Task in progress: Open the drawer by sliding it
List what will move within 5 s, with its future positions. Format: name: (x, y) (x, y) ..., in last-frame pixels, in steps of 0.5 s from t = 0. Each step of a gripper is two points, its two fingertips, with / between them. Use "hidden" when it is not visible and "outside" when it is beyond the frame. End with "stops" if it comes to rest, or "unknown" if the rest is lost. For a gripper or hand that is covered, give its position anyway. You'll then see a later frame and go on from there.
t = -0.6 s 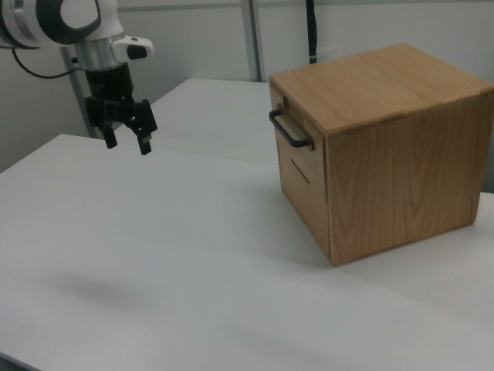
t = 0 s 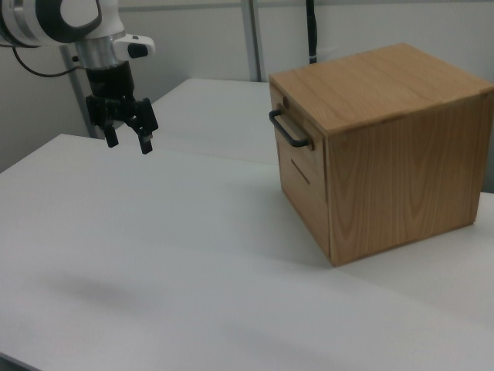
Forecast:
gripper: (148, 153)/(117, 147) (148, 153)/(117, 148) (163, 138)/(129, 136) (196, 115)/(161, 128) (229, 92)/(205, 117) (257, 96)/(241, 121) (275, 111)/(263, 131) (283, 119)/(276, 132) (282, 123)/(278, 129) (284, 121)/(277, 134) (285, 126)/(282, 132)

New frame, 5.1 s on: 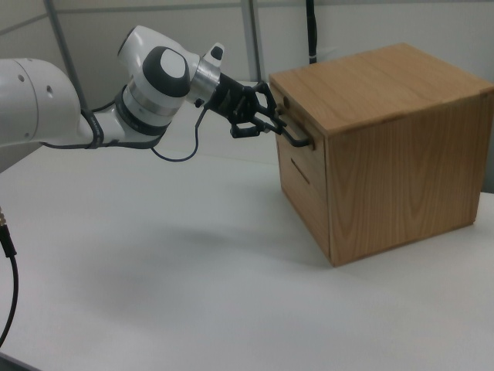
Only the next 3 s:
wooden drawer with black handle: (357, 124) (349, 126) (329, 132) (307, 138) (297, 141) stops
gripper: (285, 126)/(282, 132) (281, 127)/(278, 133) (253, 134)/(249, 140) (227, 141)/(224, 146) (214, 140)/(209, 148) (192, 134)/(175, 150) (152, 135)/(123, 142)

